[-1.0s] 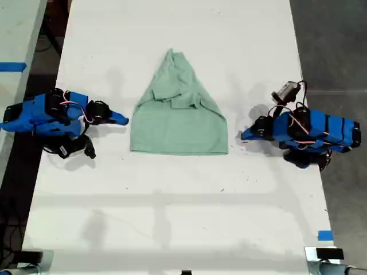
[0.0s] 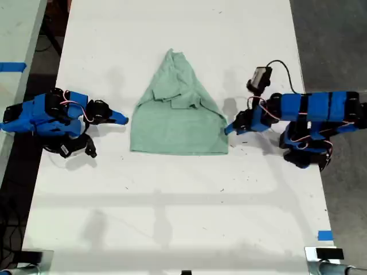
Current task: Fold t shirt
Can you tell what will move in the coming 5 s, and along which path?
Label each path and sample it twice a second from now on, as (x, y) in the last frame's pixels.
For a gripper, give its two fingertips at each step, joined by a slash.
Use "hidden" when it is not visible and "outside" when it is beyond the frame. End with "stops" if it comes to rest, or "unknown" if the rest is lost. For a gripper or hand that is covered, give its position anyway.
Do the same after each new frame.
robot's right gripper: (235, 130)/(242, 132) (230, 133)/(231, 134) (212, 124)/(214, 124) (186, 133)/(188, 132) (191, 132)/(199, 131) (231, 125)/(234, 126) (241, 133)/(242, 134) stops

